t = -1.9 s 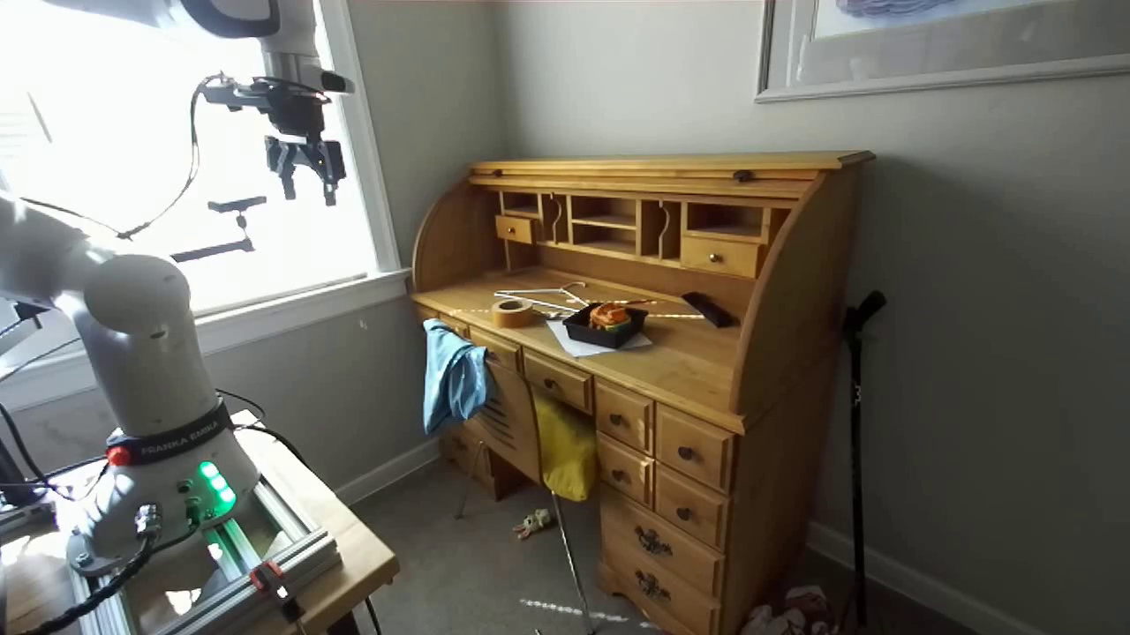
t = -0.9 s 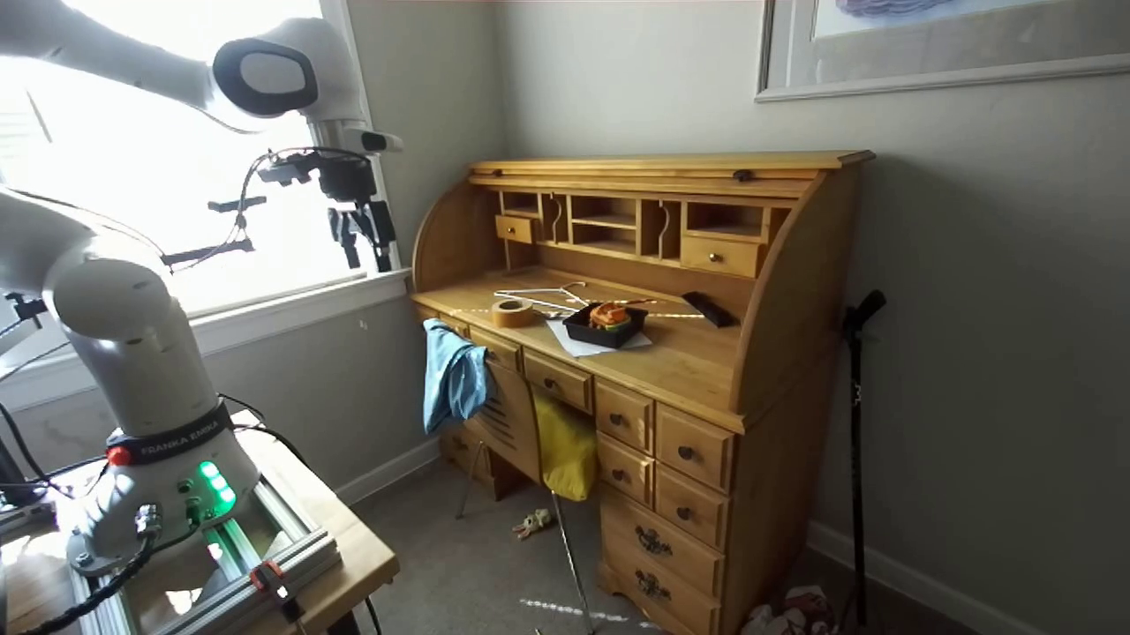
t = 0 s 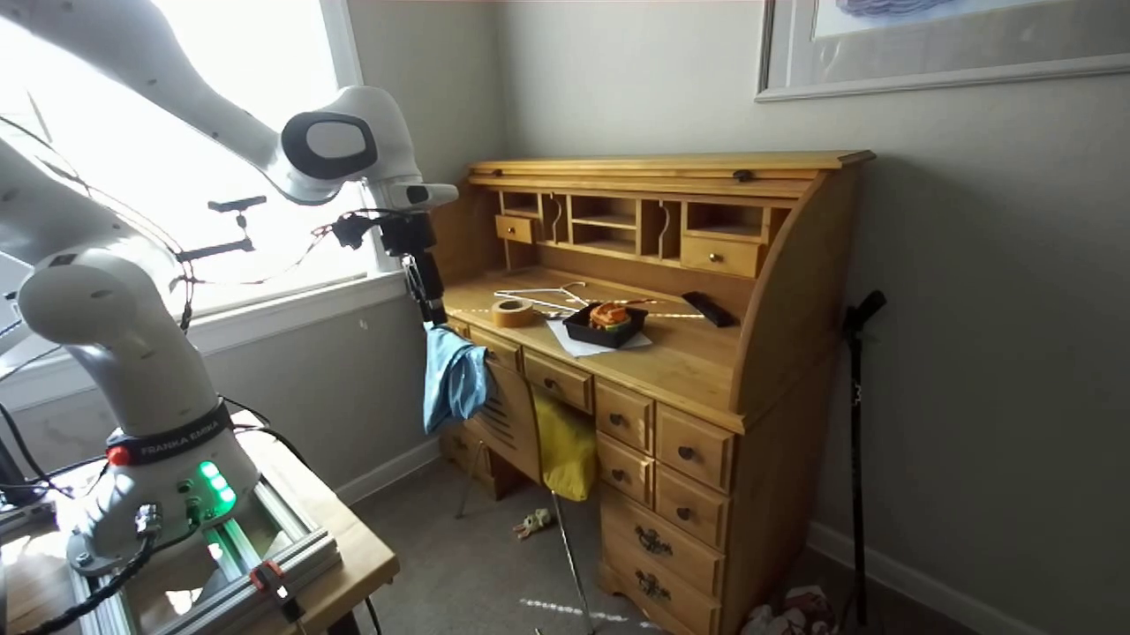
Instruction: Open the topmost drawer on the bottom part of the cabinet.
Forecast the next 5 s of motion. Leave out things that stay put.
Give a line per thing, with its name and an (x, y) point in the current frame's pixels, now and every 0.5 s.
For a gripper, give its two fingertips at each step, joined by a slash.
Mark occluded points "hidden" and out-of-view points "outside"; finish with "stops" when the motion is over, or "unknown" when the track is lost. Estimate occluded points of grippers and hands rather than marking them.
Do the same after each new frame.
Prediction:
gripper: (445, 323)/(436, 321) (464, 341)/(454, 339) (486, 396)/(481, 389) (511, 437)/(510, 428) (518, 459)/(508, 449) (535, 457)/(521, 443) (554, 476)/(537, 454) (573, 473)/(554, 451) (579, 461)/(556, 440) (575, 465)/(547, 443) (604, 477)/(572, 456)

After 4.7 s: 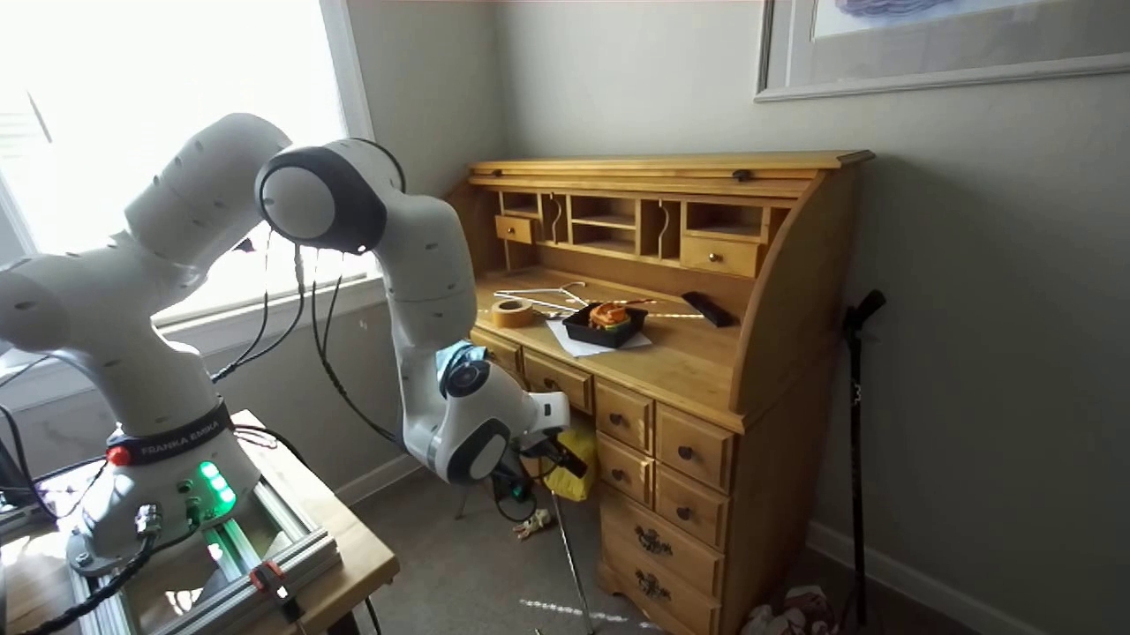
gripper: (583, 472)/(553, 451) (614, 474)/(582, 455) (626, 464)/(592, 446) (630, 451)/(599, 434) (636, 448)/(604, 431) (626, 434)/(594, 419) (617, 426)/(585, 411) (622, 427)/(591, 412) (628, 423)/(598, 409) (636, 417)/(606, 404) (642, 411)/(611, 396)

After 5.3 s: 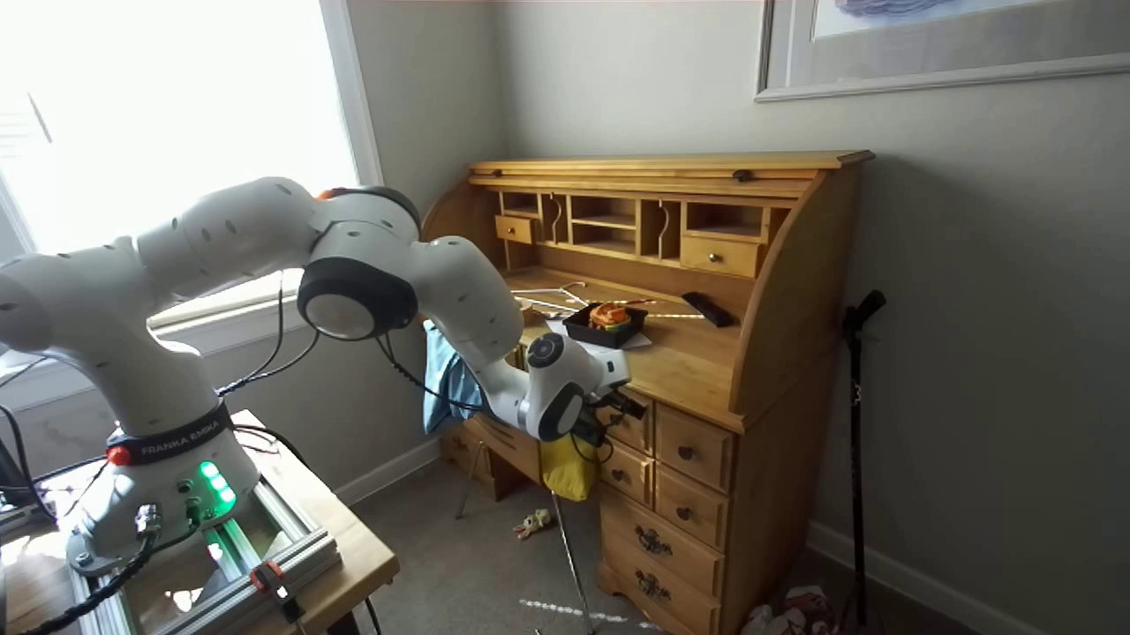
gripper: (639, 415)/(608, 399) (625, 422)/(594, 406) (616, 429)/(586, 413) (611, 431)/(581, 415) (610, 432)/(580, 417) (621, 440)/(590, 426) (622, 440)/(591, 426) (616, 432)/(585, 421) (624, 428)/(592, 420) (627, 421)/(594, 412) (625, 419)/(594, 410)

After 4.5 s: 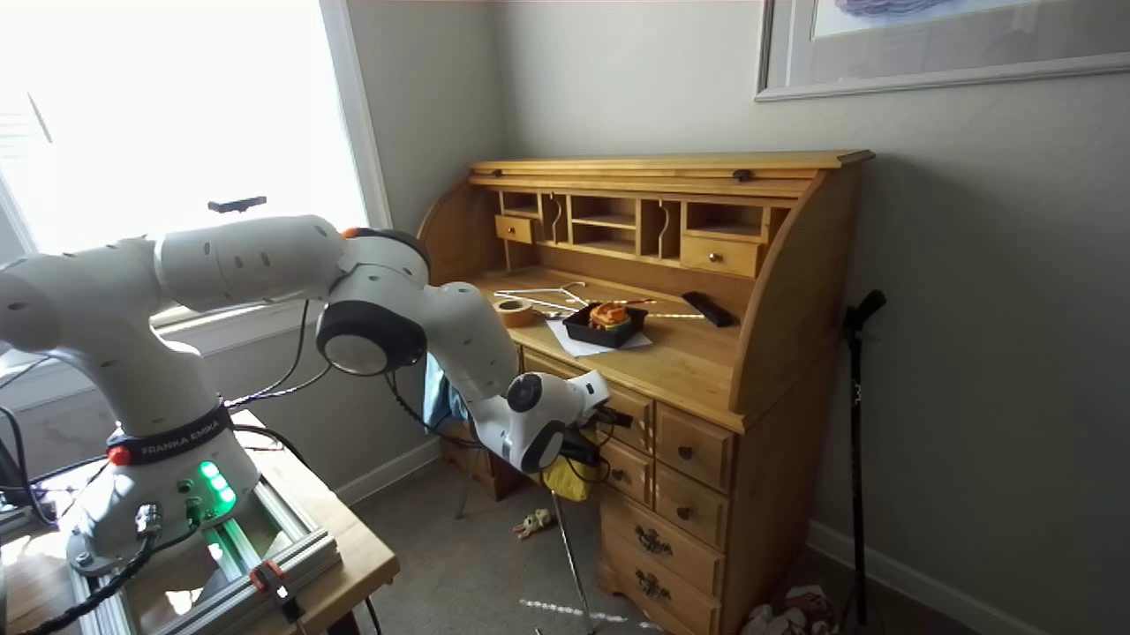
gripper: (627, 422)/(595, 412) (625, 419)/(594, 410) (624, 419)/(592, 408) (622, 418)/(591, 407) (622, 417)/(591, 406) (622, 418)/(592, 406) (623, 418)/(593, 406) (622, 416)/(591, 405) (619, 411)/(587, 401) (621, 412)/(588, 402) (607, 402)/(575, 393)

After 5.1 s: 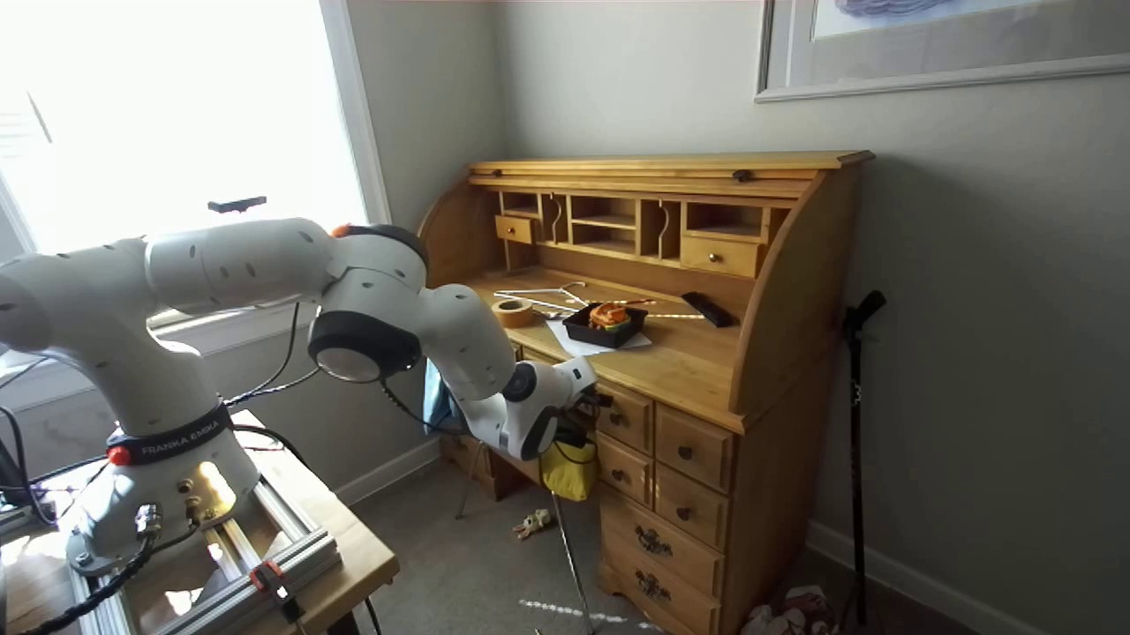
gripper: (606, 401)/(573, 392) (609, 403)/(577, 394) (624, 415)/(591, 404) (621, 422)/(589, 411) (621, 425)/(588, 415) (628, 431)/(596, 421) (627, 433)/(605, 426) (618, 432)/(613, 430) (616, 432)/(615, 431) (609, 446)/(608, 446) (612, 439)/(594, 432)

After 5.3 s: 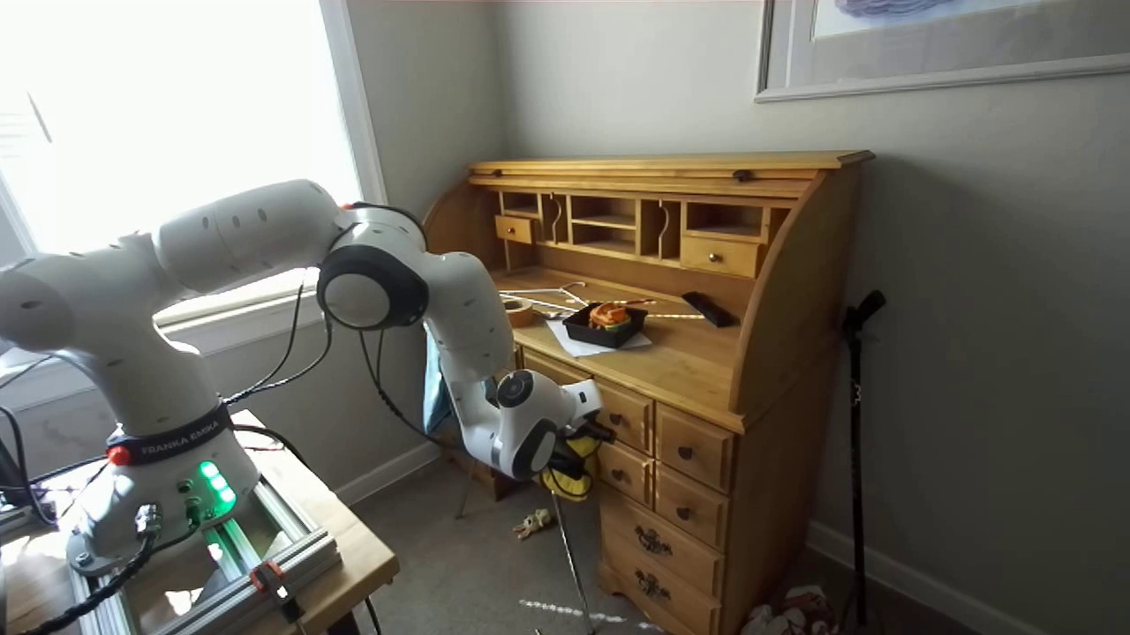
gripper: (612, 439)/(594, 432) (612, 439)/(594, 432) (616, 439)/(594, 431) (639, 412)/(608, 400) (636, 419)/(606, 406) (630, 413)/(600, 400) (625, 423)/(596, 409) (628, 420)/(599, 407) (633, 420)/(603, 407) (627, 418)/(608, 409) (623, 419)/(612, 414)

